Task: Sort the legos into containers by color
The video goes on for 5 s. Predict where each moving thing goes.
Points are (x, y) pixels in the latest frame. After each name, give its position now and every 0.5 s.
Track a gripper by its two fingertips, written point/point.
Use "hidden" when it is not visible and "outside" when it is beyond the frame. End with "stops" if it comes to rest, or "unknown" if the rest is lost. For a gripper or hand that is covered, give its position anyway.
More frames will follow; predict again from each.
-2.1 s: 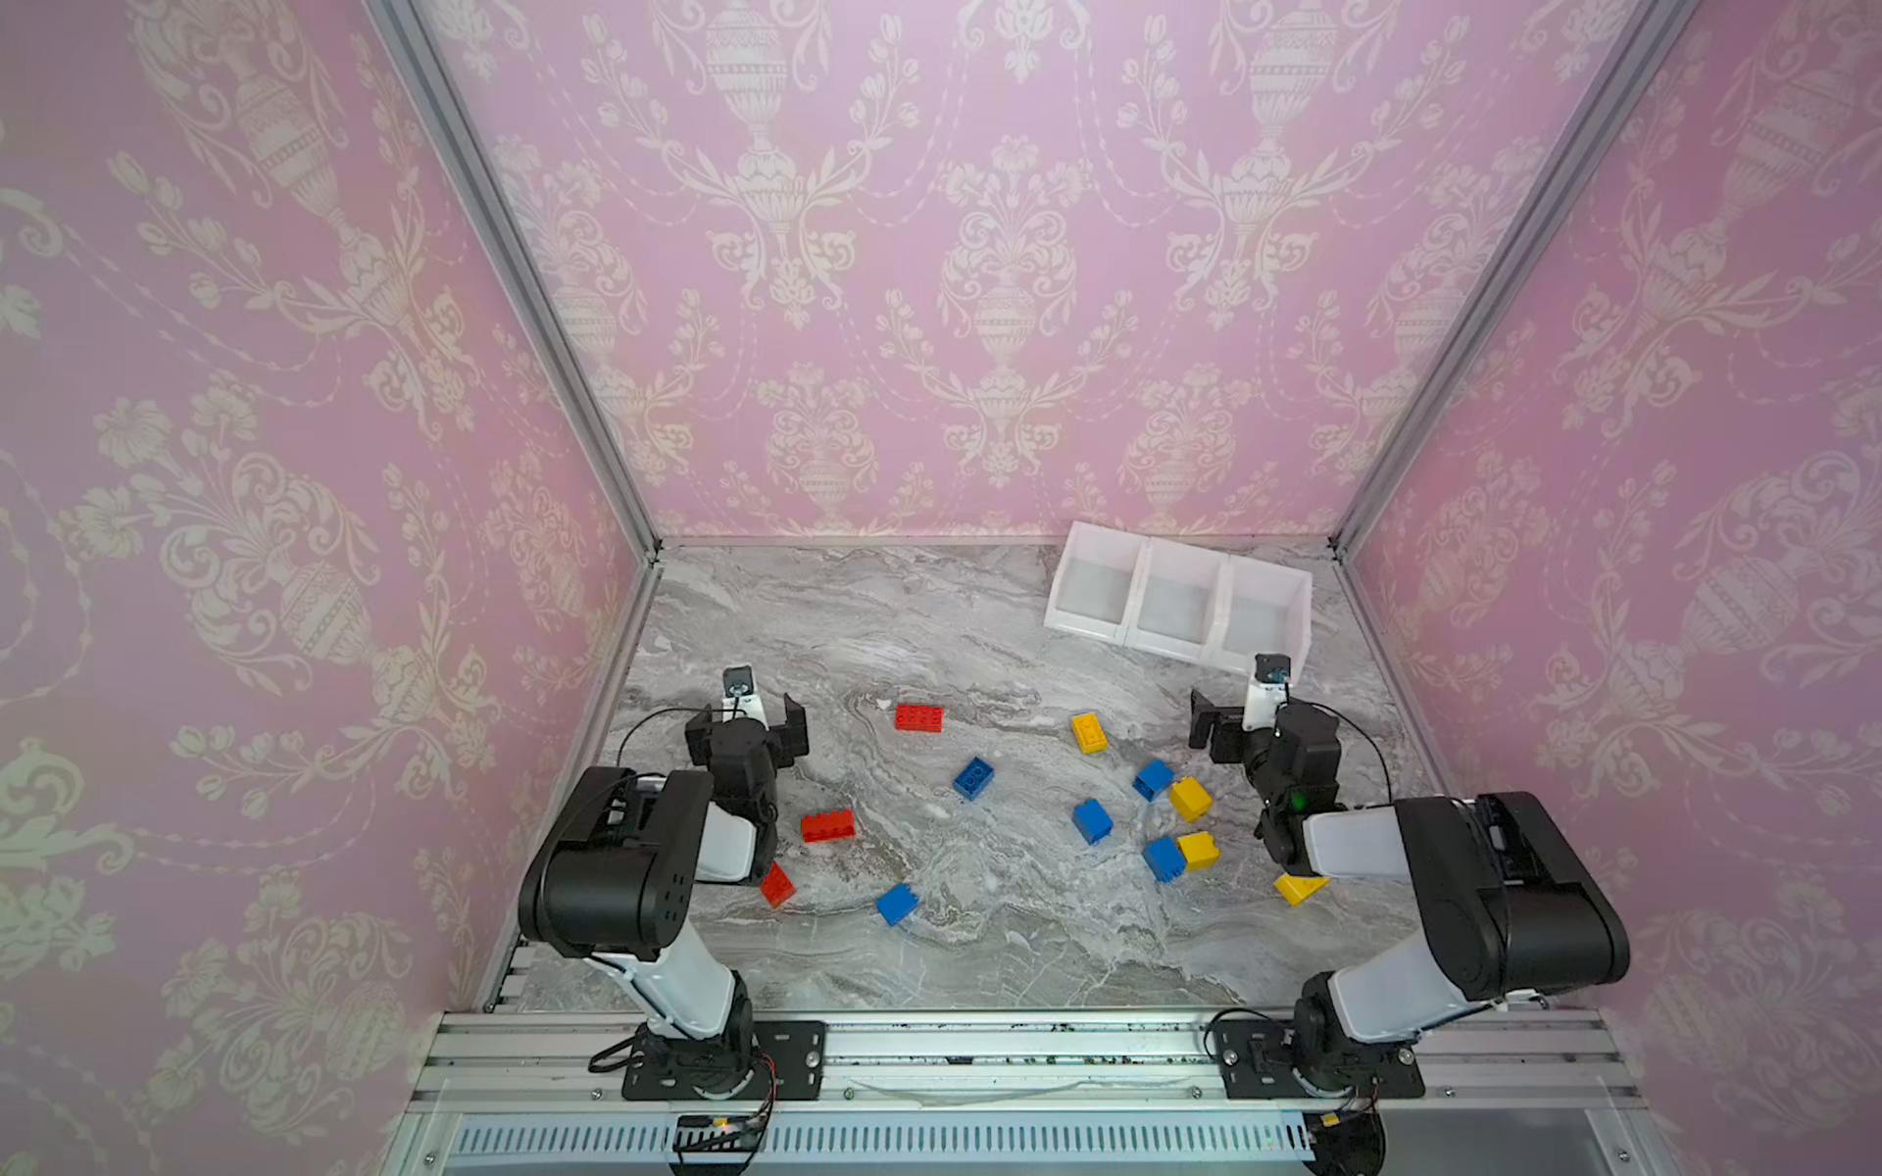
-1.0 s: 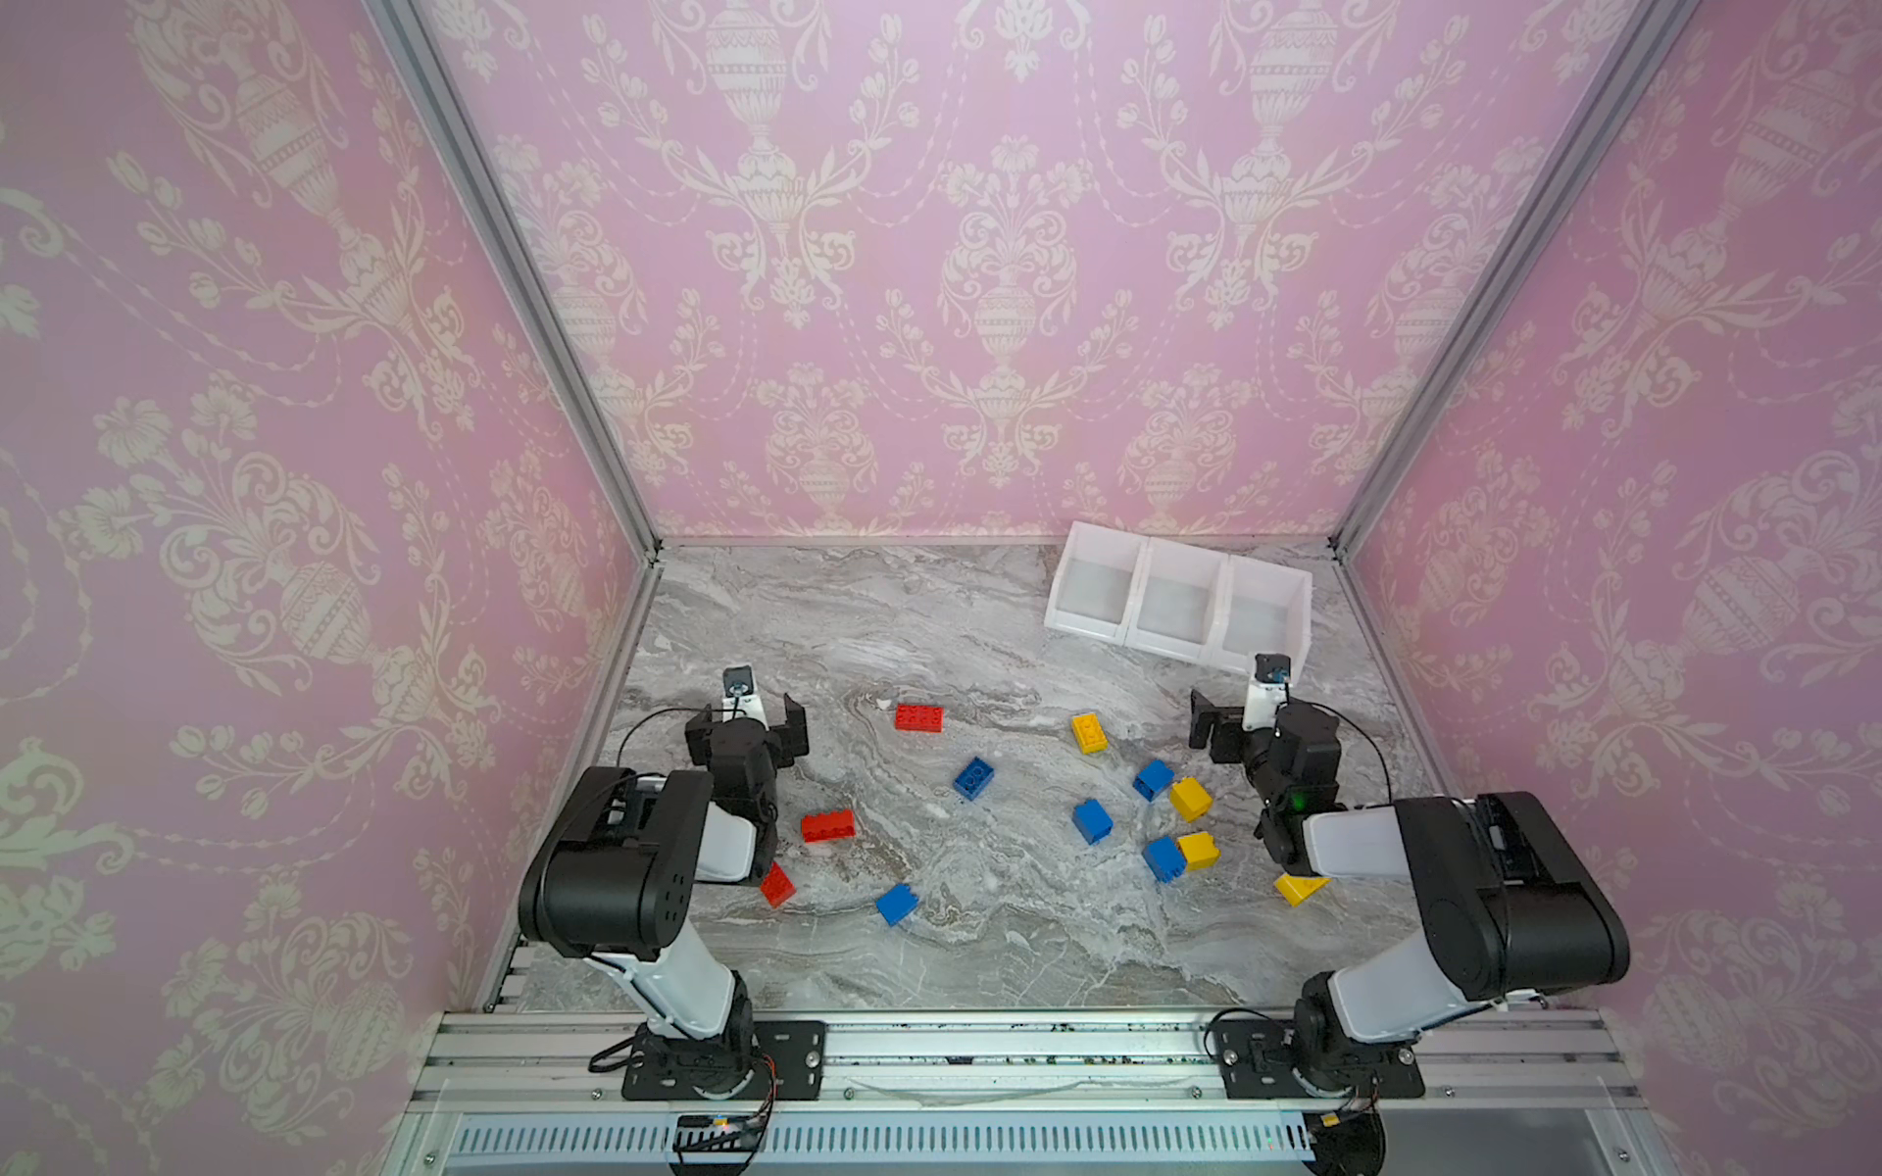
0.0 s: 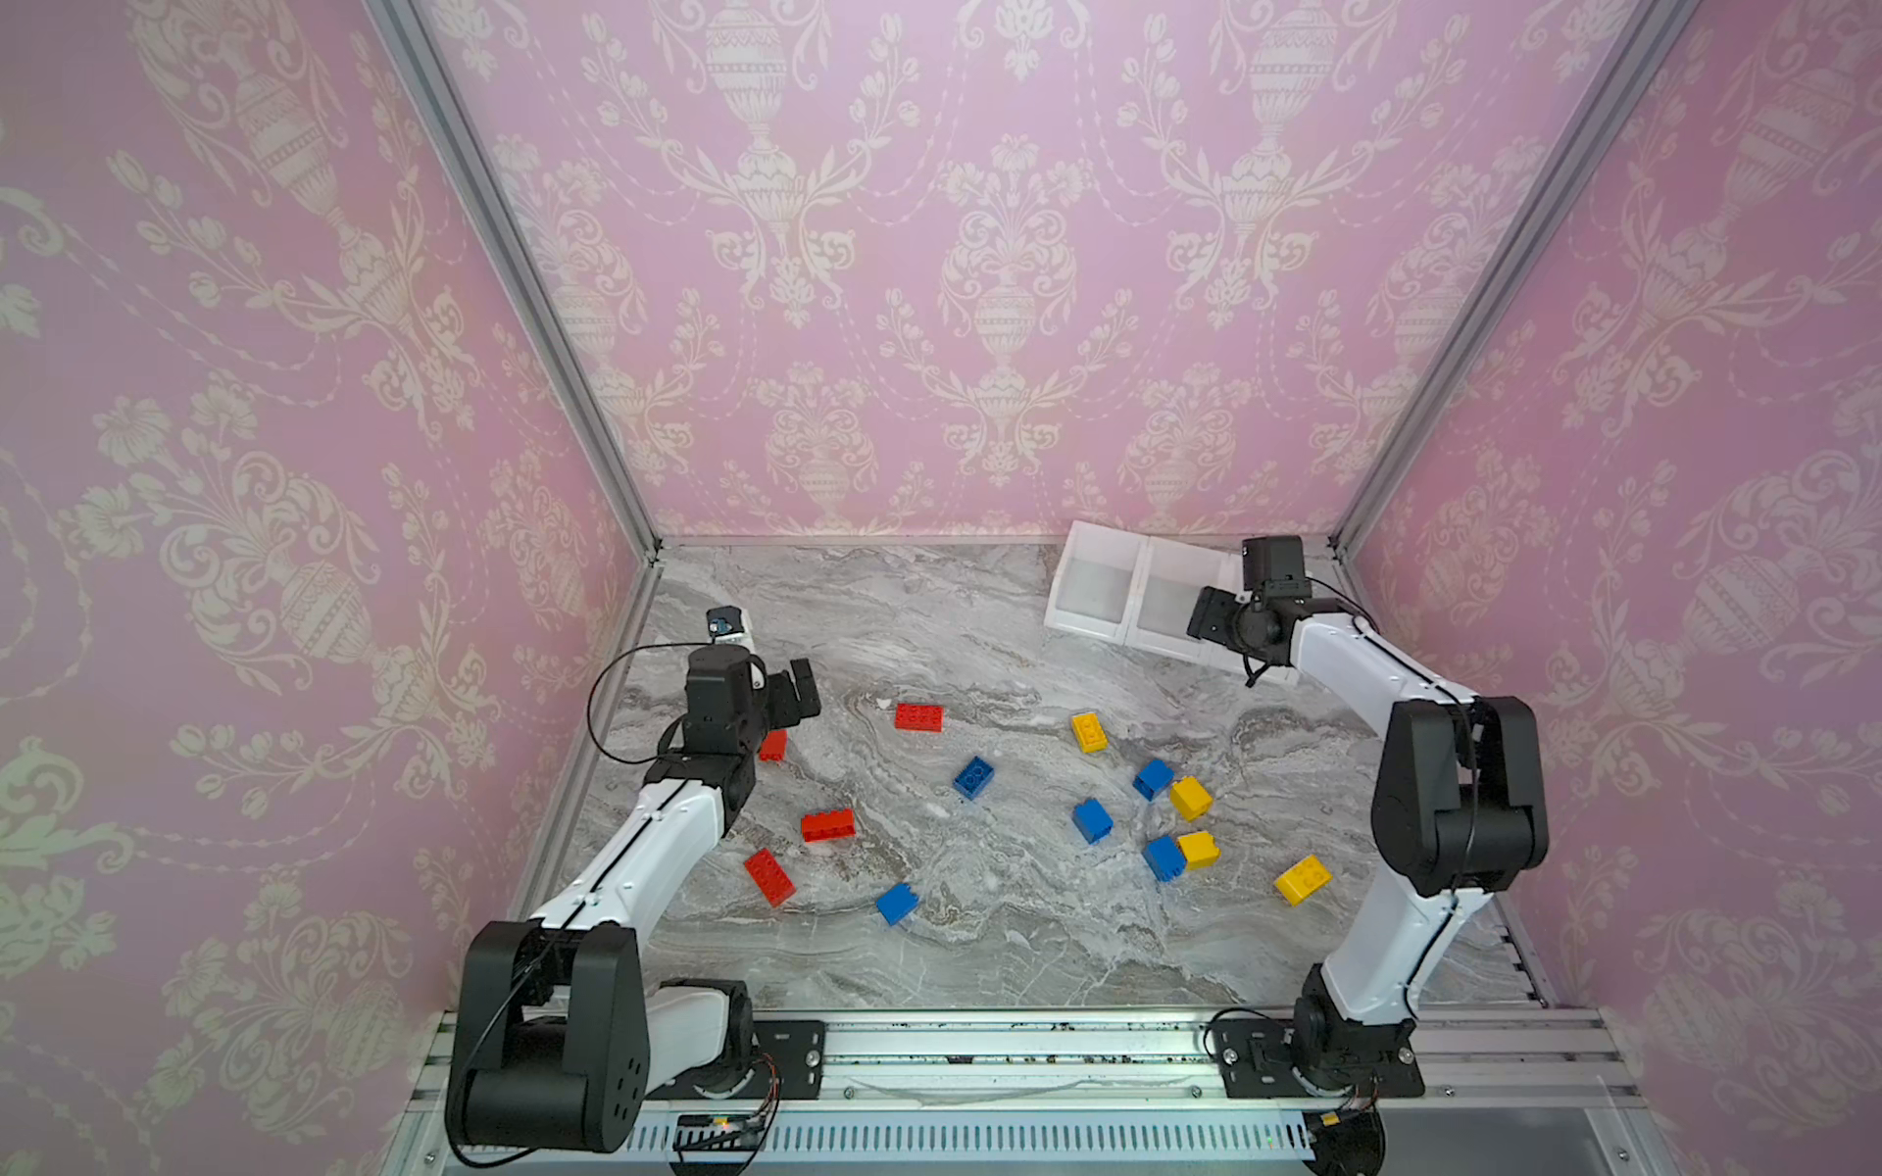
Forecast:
white three-compartment tray: (1179, 603) (1179, 603) (1178, 603) (1157, 604) (1098, 617) (1047, 630) (1006, 641) stops
robot's left gripper: (734, 679)/(806, 665) (760, 690)/(828, 675) (764, 688)/(831, 673) (764, 688)/(830, 673) (764, 688)/(830, 673) (764, 692)/(831, 677) (765, 697)/(831, 681) (773, 699)/(837, 682) (799, 710)/(861, 695) (810, 713)/(873, 699) (815, 719)/(877, 705)
robot's right gripper: (1196, 617)/(1249, 636) (1199, 603)/(1233, 616) (1209, 610)/(1226, 616) (1187, 612)/(1202, 616) (1126, 621)/(1140, 623) (1079, 634)/(1093, 635) (1040, 644)/(1054, 645) (1032, 639)/(1080, 642) (1047, 701)/(1092, 697) (1063, 730)/(1105, 724) (1070, 734)/(1100, 730)

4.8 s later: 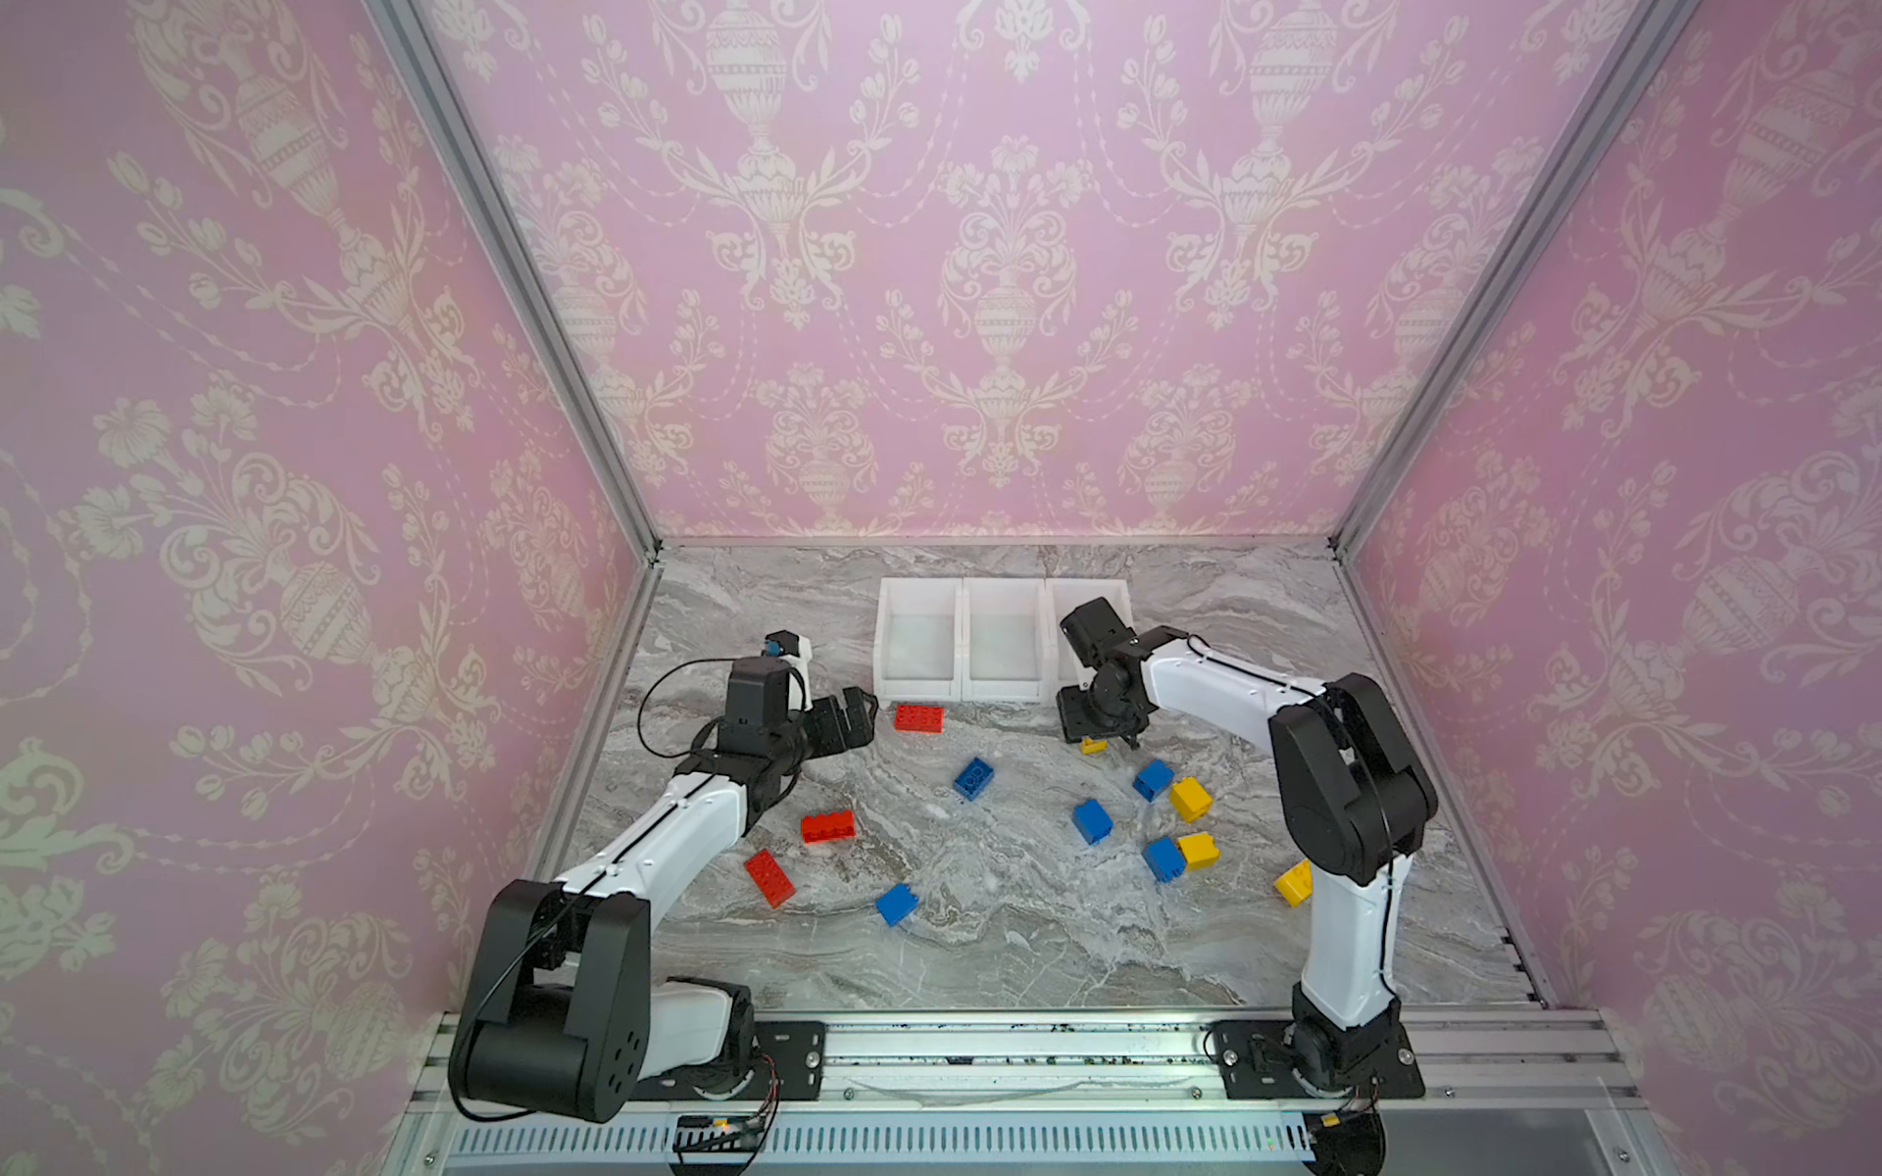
small yellow brick: (1088, 732) (1088, 732) (1083, 724) hidden hidden (1006, 632) hidden (1006, 632) stops
robot's right gripper: (1067, 730)/(1105, 725) (1073, 733)/(1096, 729) (1067, 726)/(1088, 722) (1020, 644)/(1041, 642) (986, 625)/(1005, 623) (980, 625)/(1012, 621) (983, 639)/(1024, 633) (1026, 703)/(1077, 692) (1054, 808)/(1109, 789) (1075, 835)/(1115, 818) (1079, 823)/(1100, 814)

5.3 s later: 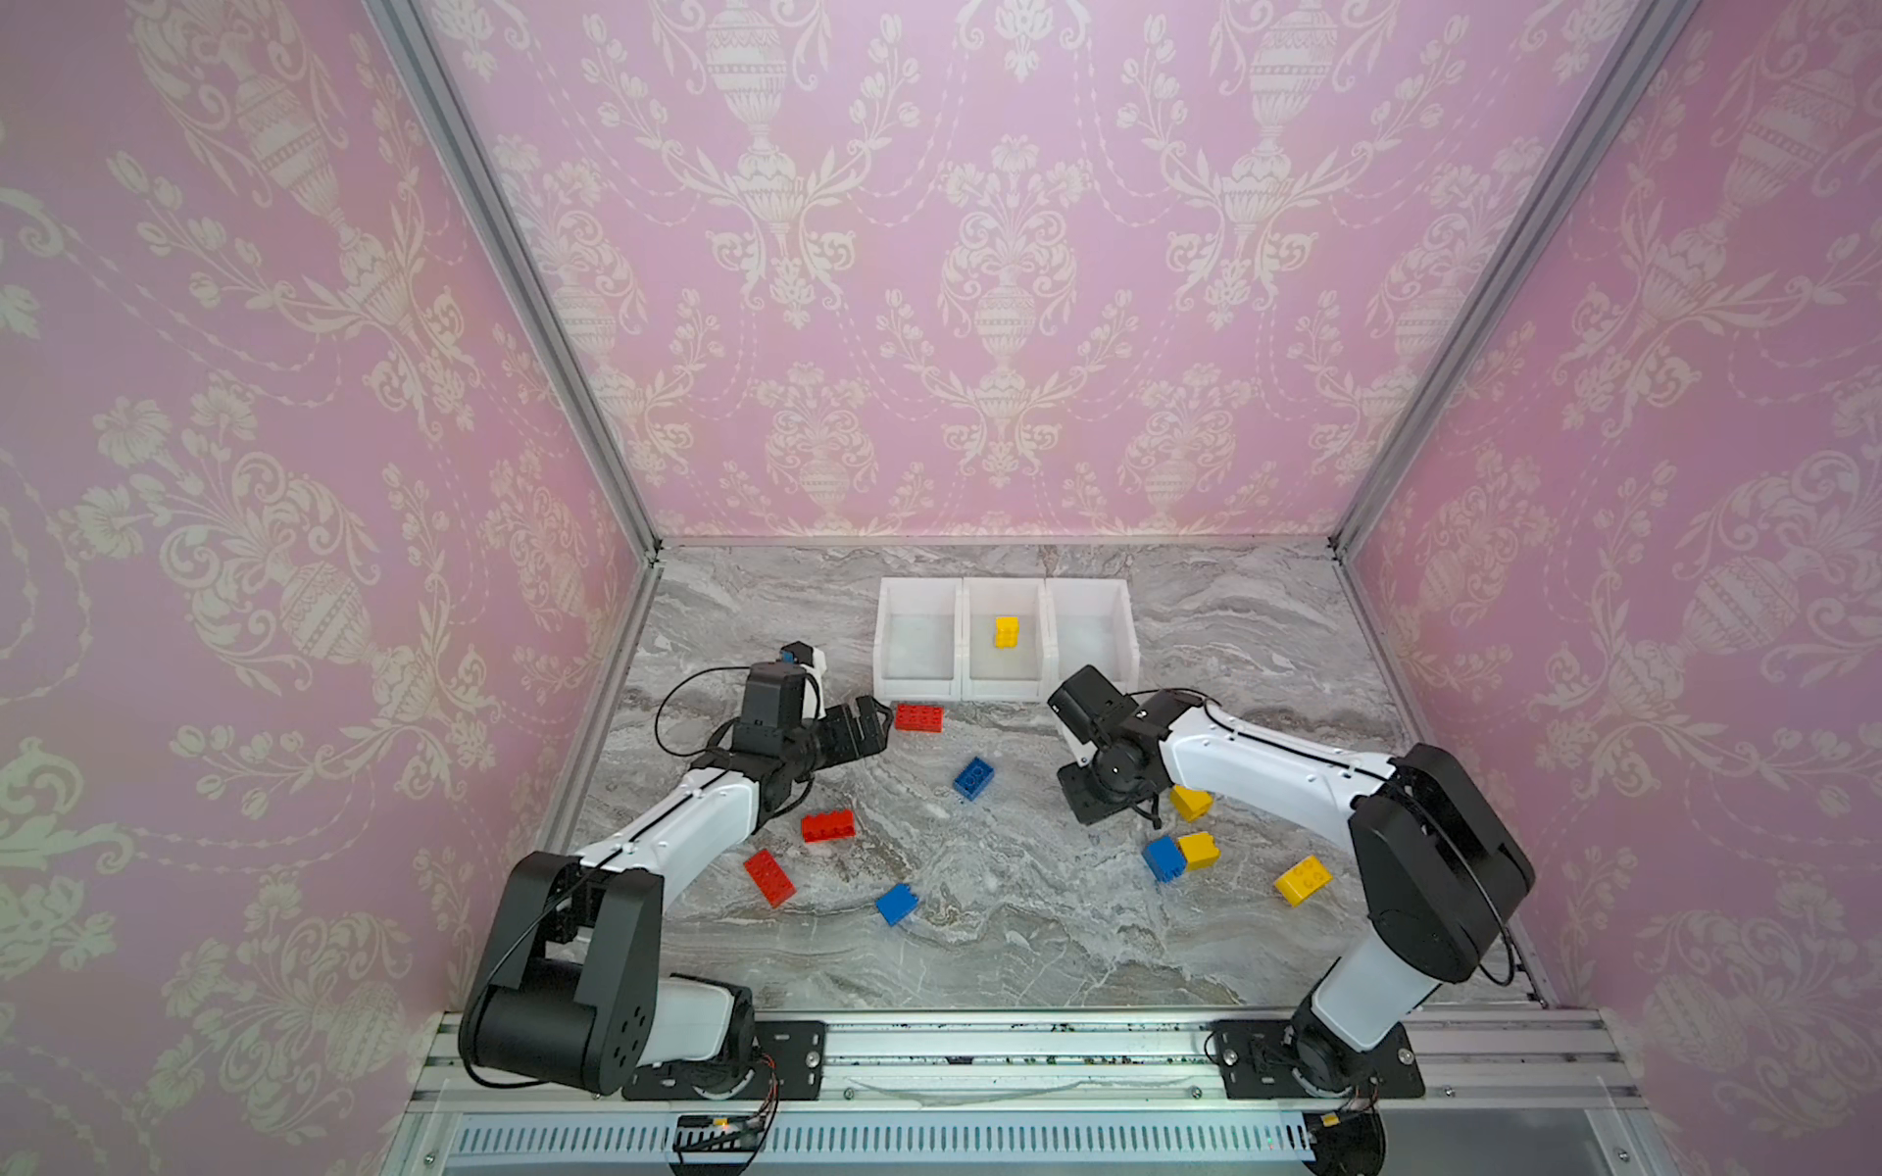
robot's left gripper: (831, 733)/(891, 716) (832, 729)/(892, 713) (832, 726)/(892, 710) (829, 727)/(890, 711) (823, 734)/(885, 717) (772, 737)/(843, 718) (743, 744)/(803, 734) (755, 746)/(802, 742) (758, 749)/(789, 746) (764, 744)/(787, 741) (821, 701)/(845, 700)
robot's right gripper: (1077, 805)/(1099, 796) (1070, 668)/(1092, 664) (1076, 639)/(1096, 637) (1067, 648)/(1101, 643) (1067, 630)/(1106, 625) (1053, 650)/(1112, 643) (1070, 703)/(1131, 699) (1075, 711)/(1136, 711) (1076, 710)/(1137, 710) (1078, 727)/(1140, 727) (1079, 737)/(1141, 740)

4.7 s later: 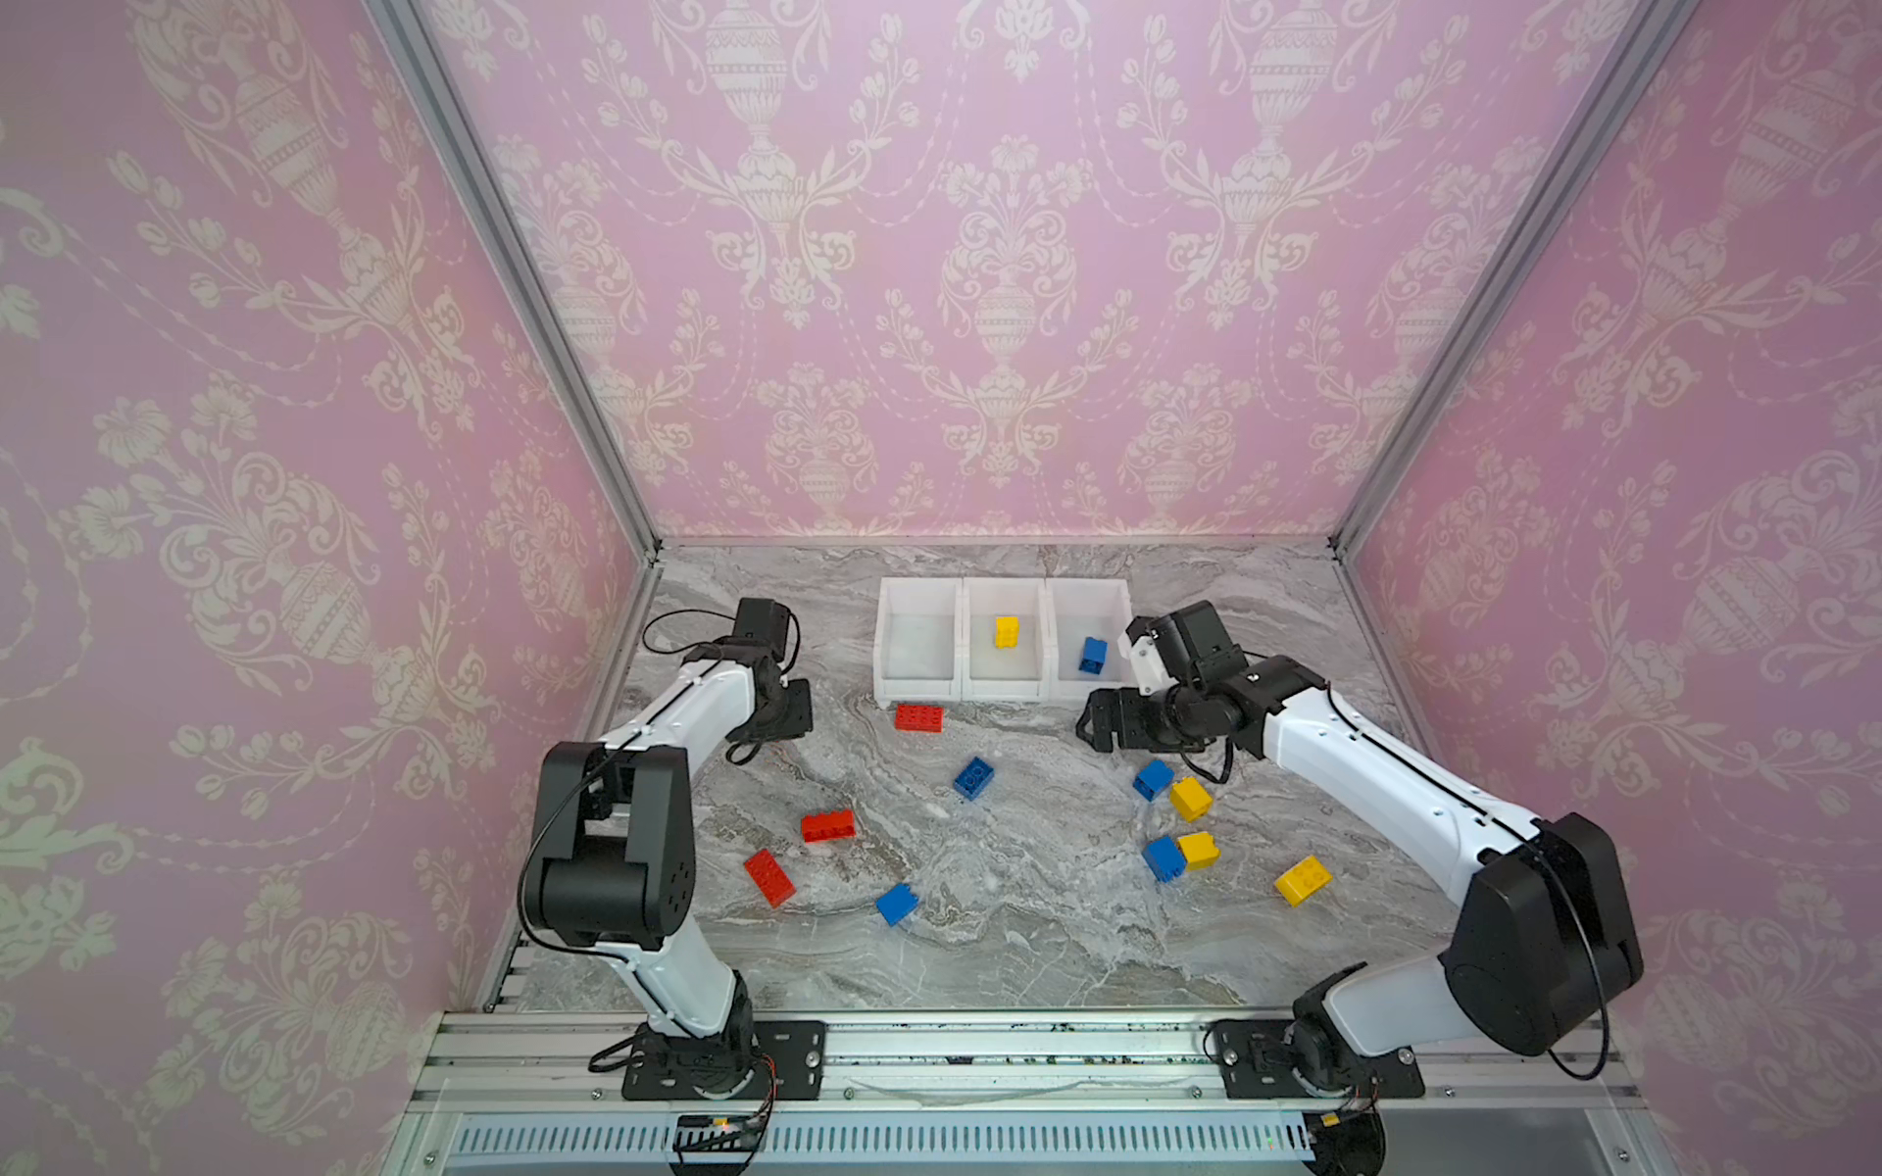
robot's left gripper: (772, 728)/(795, 725) (859, 677)/(883, 678) (906, 644)/(928, 646) (915, 643)/(937, 644) (906, 641)/(945, 644) (894, 645)/(942, 646) (882, 668)/(938, 665) (857, 691)/(914, 684) (854, 700)/(911, 691) (851, 701)/(909, 691) (838, 718)/(896, 705)
robot's right gripper: (1078, 730)/(1140, 732) (1081, 736)/(1143, 741) (1089, 728)/(1152, 734) (1105, 726)/(1169, 736) (1122, 738)/(1190, 748) (1148, 763)/(1217, 764) (1160, 784)/(1221, 779) (1165, 796)/(1212, 790) (1165, 801)/(1201, 797) (1170, 802)/(1194, 800) (1138, 755)/(1162, 752)

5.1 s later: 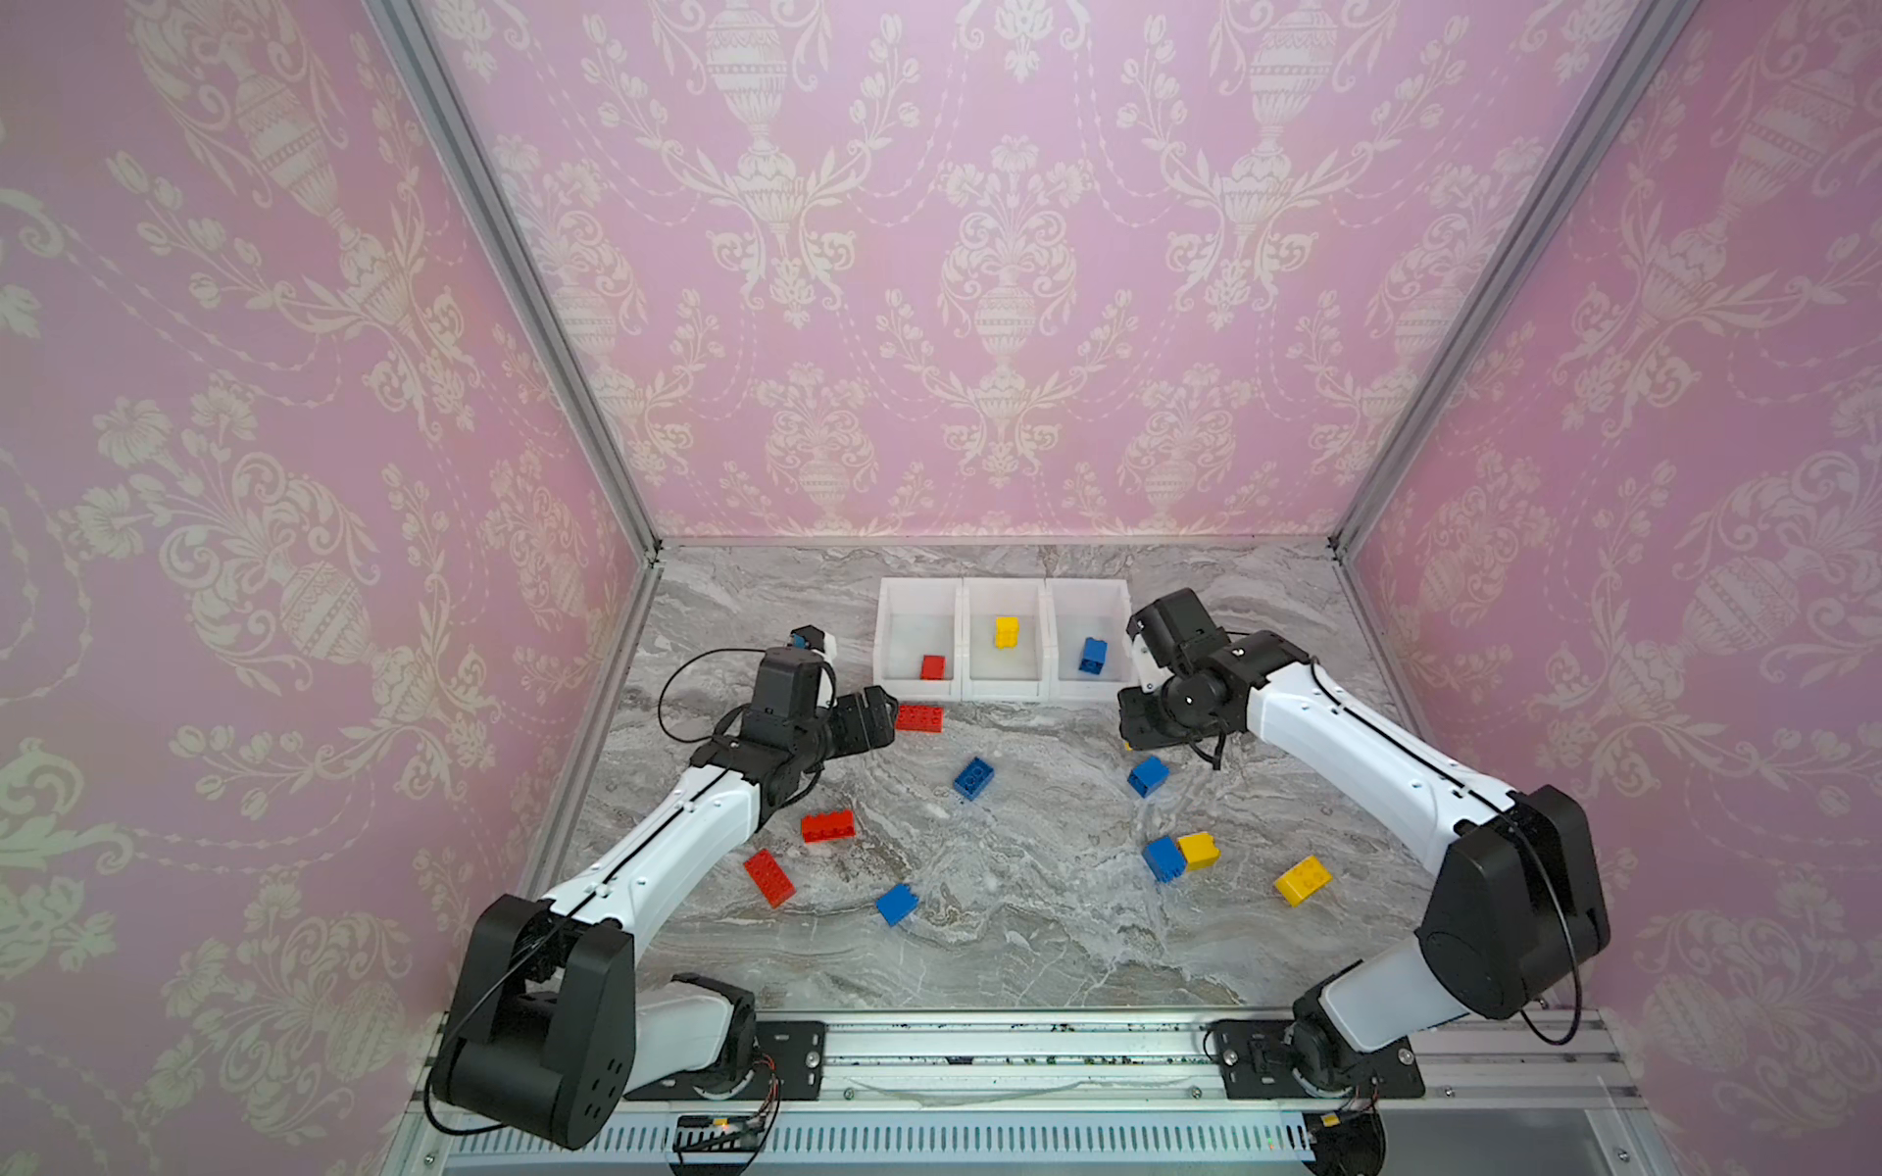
robot's right gripper: (1125, 731)/(1148, 727) (1042, 652)/(1064, 649) (1002, 642)/(1022, 638) (980, 648)/(1017, 638) (985, 649)/(1035, 637) (1043, 664)/(1113, 658) (1148, 714)/(1223, 729) (1248, 796)/(1324, 845) (1272, 844)/(1340, 903) (1266, 863)/(1324, 914) (1282, 870)/(1309, 895)

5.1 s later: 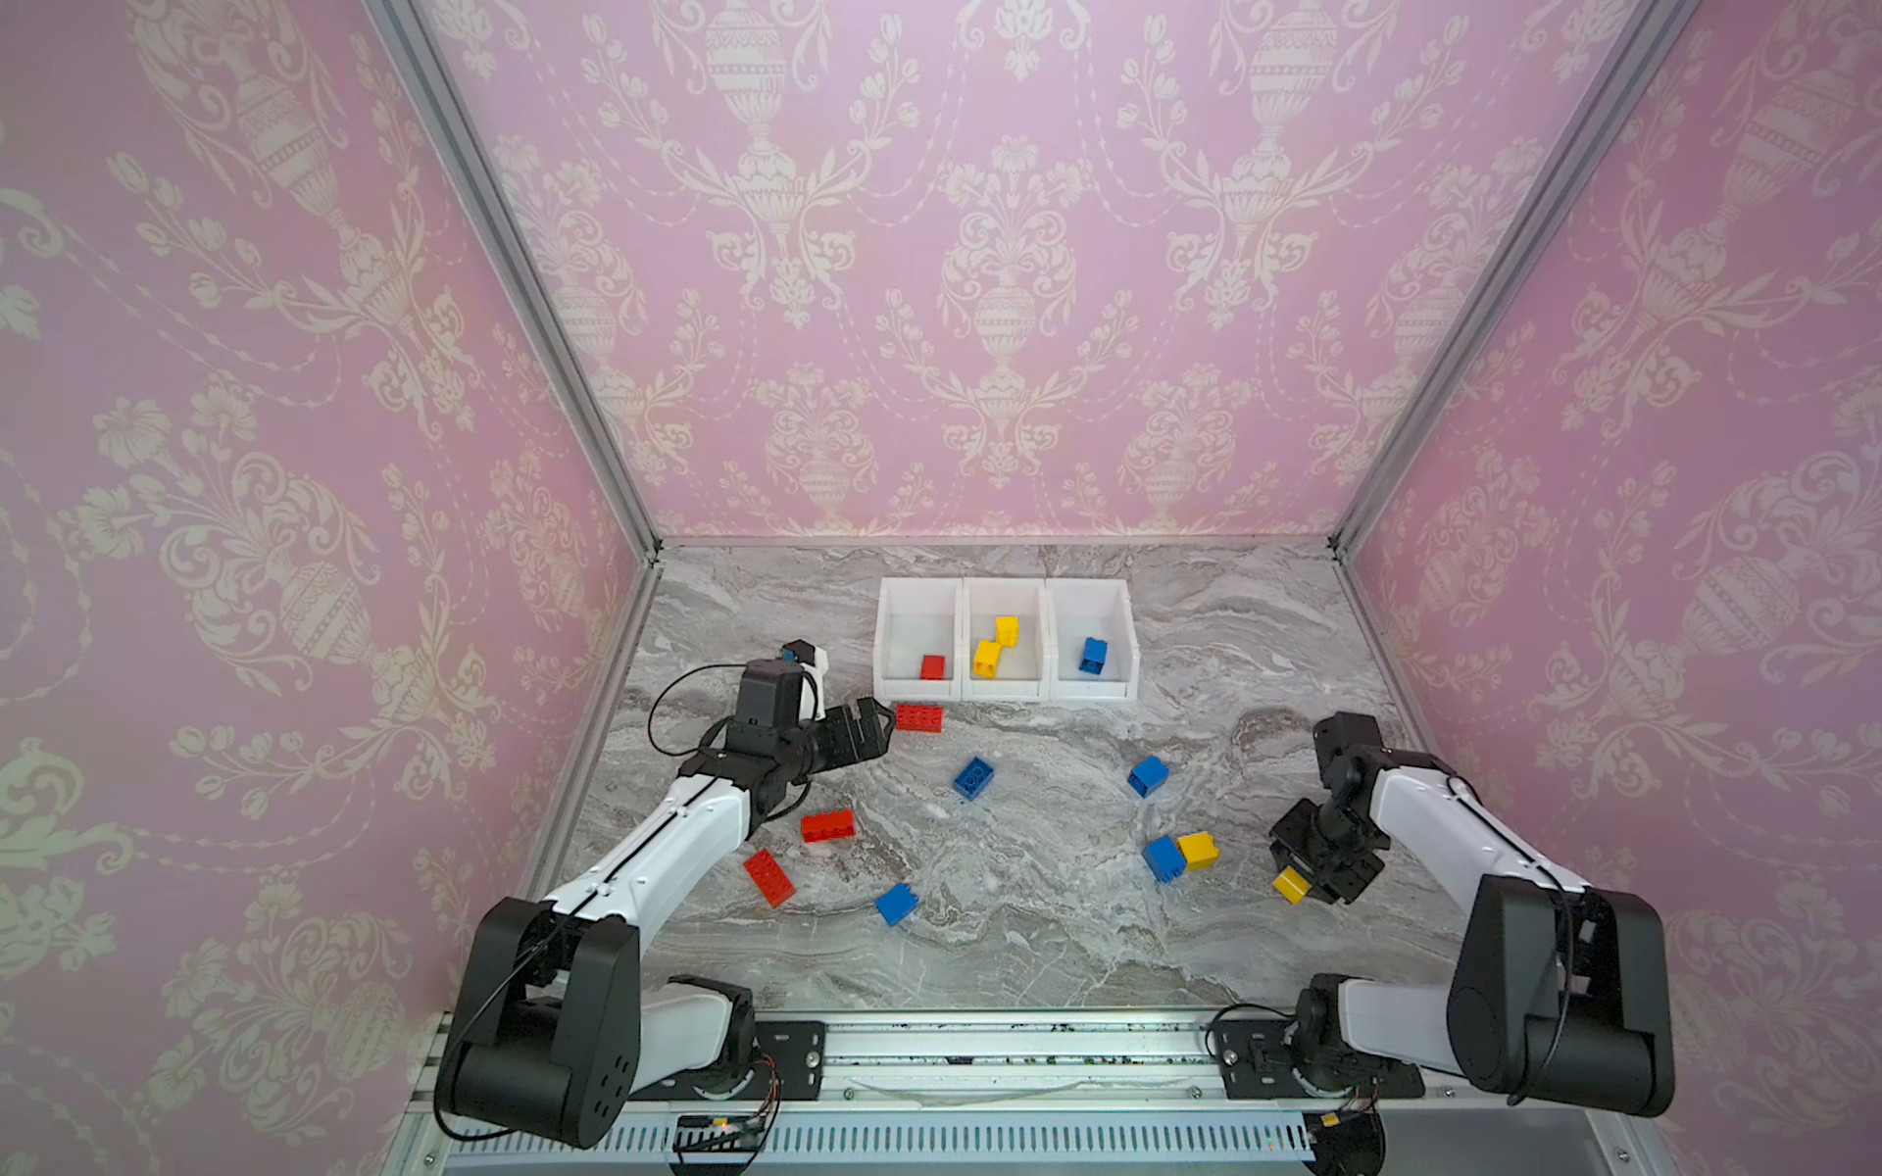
long yellow brick: (1303, 879) (1288, 841) (1200, 764) (1118, 717) hidden hidden (1015, 664) stops
robot's right gripper: (1283, 869)/(1308, 892) (1271, 830)/(1294, 849) (1181, 752)/(1206, 764) (1062, 679)/(1085, 686) (1004, 629)/(1026, 633) (998, 634)/(1025, 636) (994, 635)/(1036, 637) (1016, 635)/(1072, 640) (1080, 694)/(1149, 716) (1125, 734)/(1182, 773) (1127, 759)/(1172, 797)

